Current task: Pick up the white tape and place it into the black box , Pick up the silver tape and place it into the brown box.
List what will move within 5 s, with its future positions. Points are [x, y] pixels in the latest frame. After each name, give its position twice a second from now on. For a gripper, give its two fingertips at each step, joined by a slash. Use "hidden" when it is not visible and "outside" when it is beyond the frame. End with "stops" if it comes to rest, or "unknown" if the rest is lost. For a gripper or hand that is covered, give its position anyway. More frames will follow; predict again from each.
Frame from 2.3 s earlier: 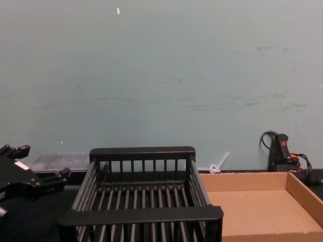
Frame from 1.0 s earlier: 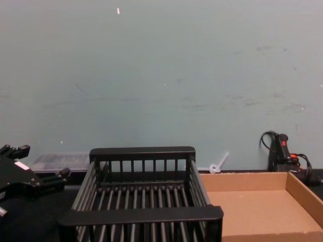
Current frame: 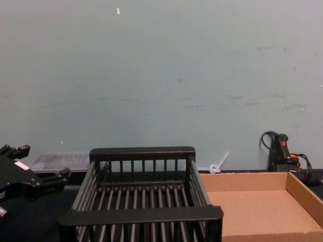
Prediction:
white tape roll: hidden hidden [321, 233] [289, 204] [258, 176] [226, 167] [195, 163] [170, 162] [172, 170] [168, 211] [168, 213]
right gripper: outside outside outside outside [261, 157]/[265, 153] [237, 154]/[241, 150] [207, 150]/[211, 146] [182, 147]/[187, 143] [182, 147]/[189, 142] [174, 151]/[196, 140] [171, 152]/[200, 138]

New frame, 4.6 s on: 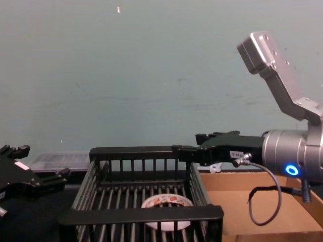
right gripper: [173, 151]/[197, 139] [171, 153]/[201, 138] [190, 149]/[223, 135] [231, 166]/[269, 150] [269, 200]/[302, 181] [301, 234]/[320, 215] outside outside outside outside outside

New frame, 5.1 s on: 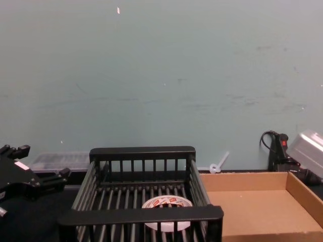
silver tape roll: hidden hidden hidden hidden [263, 231] [263, 222] [264, 208] [265, 193] [269, 207] [270, 213] [270, 213]
right gripper: outside outside outside outside [262, 224]/[270, 217] [263, 215]/[270, 208] [264, 201]/[271, 195] [265, 186]/[271, 181] [259, 186]/[277, 178] [255, 188]/[283, 176] [257, 185]/[289, 171]

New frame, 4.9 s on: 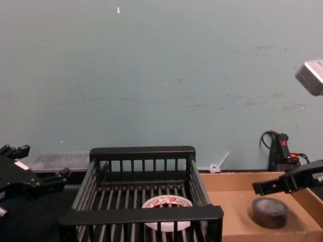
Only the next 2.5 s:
right gripper: [254, 189]/[284, 175] [272, 170]/[308, 151] [293, 188]/[322, 169] stops

